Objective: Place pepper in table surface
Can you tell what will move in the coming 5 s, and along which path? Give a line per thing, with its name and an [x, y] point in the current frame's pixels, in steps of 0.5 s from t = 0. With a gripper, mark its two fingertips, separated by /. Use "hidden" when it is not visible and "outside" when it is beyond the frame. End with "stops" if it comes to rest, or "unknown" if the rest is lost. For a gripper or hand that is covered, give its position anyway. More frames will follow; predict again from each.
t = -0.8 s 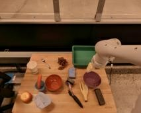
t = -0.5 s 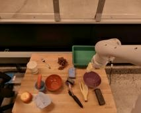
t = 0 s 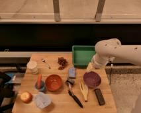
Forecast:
robot's right gripper: [88, 72]/[101, 69] [88, 72]/[101, 69] [88, 72]/[101, 69] [86, 71]/[99, 68] [73, 68]/[84, 63] [57, 71]/[67, 63] [49, 73]/[59, 65] [52, 75]/[62, 67] [44, 75]/[53, 67] [32, 79]/[41, 69] [33, 81]/[41, 71]

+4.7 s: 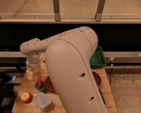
red chili pepper: [39, 82] [39, 82] [39, 82] [39, 82] [40, 82] [40, 80] [41, 74] [44, 66] [48, 64] [50, 66] [52, 68]
robot's right gripper: [31, 80]/[40, 71] [34, 80]/[42, 71] [36, 81]/[44, 72] [37, 82]/[45, 74] [38, 82]/[44, 76] [41, 79]/[41, 78] [41, 73]/[42, 72] [44, 65]/[45, 64] [48, 62]/[48, 62] [50, 66]/[51, 65] [50, 68]/[56, 63]

